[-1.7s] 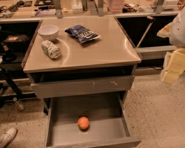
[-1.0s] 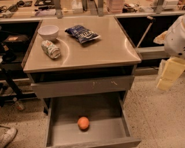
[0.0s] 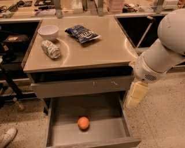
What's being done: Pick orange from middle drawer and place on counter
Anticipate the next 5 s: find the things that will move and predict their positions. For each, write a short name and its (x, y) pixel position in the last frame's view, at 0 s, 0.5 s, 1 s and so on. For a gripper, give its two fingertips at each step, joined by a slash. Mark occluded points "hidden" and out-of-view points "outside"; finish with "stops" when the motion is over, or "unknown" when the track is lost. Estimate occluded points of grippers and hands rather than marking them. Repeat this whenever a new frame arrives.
robot gripper: (130, 107)/(129, 64) (114, 117)/(116, 77) (106, 122)/(109, 84) (101, 123)/(105, 88) (93, 127)/(99, 94) (87, 129)/(94, 99) (85, 131)/(92, 102) (82, 133)/(90, 106) (81, 134)/(89, 108) (79, 134)/(88, 109) (76, 136)/(86, 112)

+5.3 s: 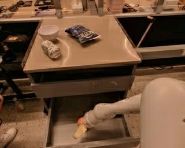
orange: (83, 123) (83, 123) (83, 123) (81, 126) (81, 126) (83, 127) (86, 126) (93, 122) (92, 119) (96, 108) (101, 93)
robot gripper: (75, 137)/(85, 113) (74, 137)/(85, 114) (75, 135)/(84, 116) (76, 132)/(81, 121) (76, 132)/(81, 121) (78, 132)/(82, 121) (80, 131)/(85, 121) (86, 127)/(91, 116) (86, 124)/(91, 113) (88, 113)/(94, 103) (93, 97)/(99, 87)

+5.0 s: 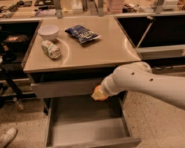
orange: (101, 93) (104, 88) (107, 82) (112, 68) (117, 52) (111, 46) (105, 39) (100, 42) (96, 48) stops
robot gripper: (93, 97)/(99, 87) (95, 92)/(102, 82) (98, 87)/(104, 77) (102, 72)/(109, 62) (107, 56)/(114, 47) (101, 49)/(108, 40) (96, 41)/(102, 34) (91, 44)/(98, 37) (88, 50)/(95, 43) stops

